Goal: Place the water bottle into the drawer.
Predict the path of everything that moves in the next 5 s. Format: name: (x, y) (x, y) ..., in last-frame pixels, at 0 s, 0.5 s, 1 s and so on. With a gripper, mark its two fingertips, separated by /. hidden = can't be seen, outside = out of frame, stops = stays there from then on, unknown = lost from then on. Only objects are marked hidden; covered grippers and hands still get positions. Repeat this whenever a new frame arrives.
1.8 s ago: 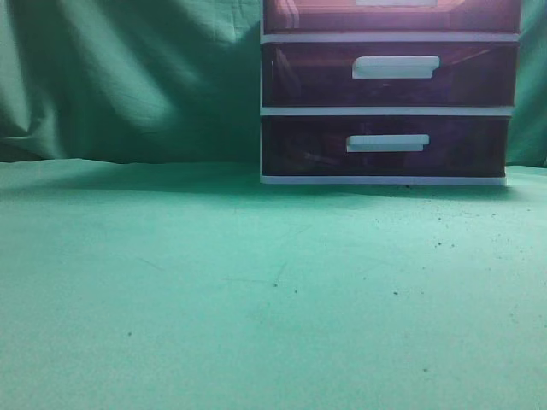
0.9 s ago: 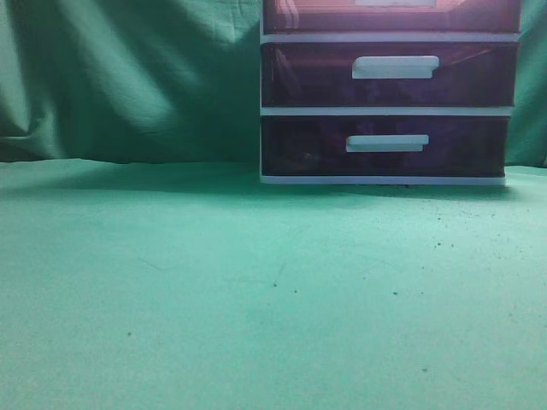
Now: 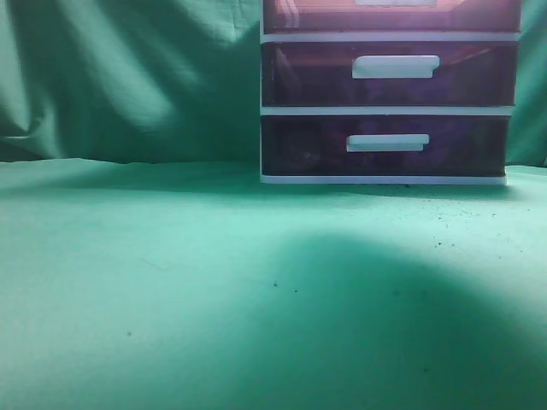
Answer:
translucent purple drawer: (391, 14) (391, 14) (390, 14) (390, 14) (400, 11) stops
clear water bottle: hidden hidden hidden hidden hidden hidden hidden hidden (308, 3) (315, 4) (329, 5)

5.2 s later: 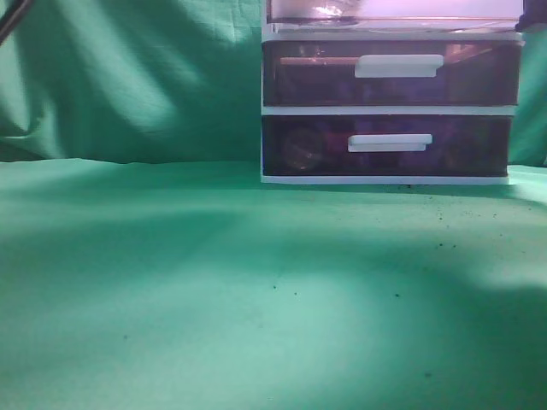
translucent purple drawer: (403, 9) (404, 9) (404, 9) (406, 10) (398, 13) (393, 14) stops
clear water bottle: (335, 5) (416, 8) (419, 8) (404, 10) (386, 13) (378, 16) (378, 16) (378, 16) (380, 14) (379, 15) (374, 17)

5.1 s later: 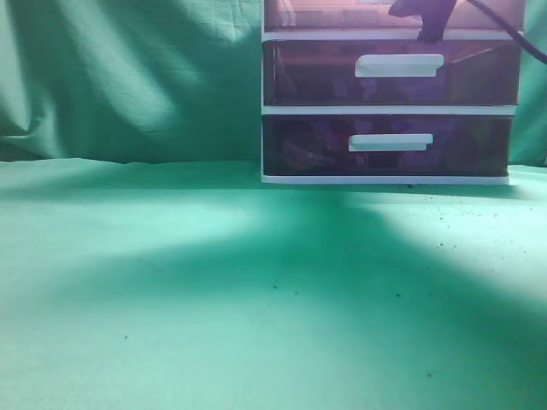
right gripper: (389, 13)/(395, 3) (388, 14)/(394, 5) (397, 3)/(402, 0) outside outside outside outside outside outside outside outside

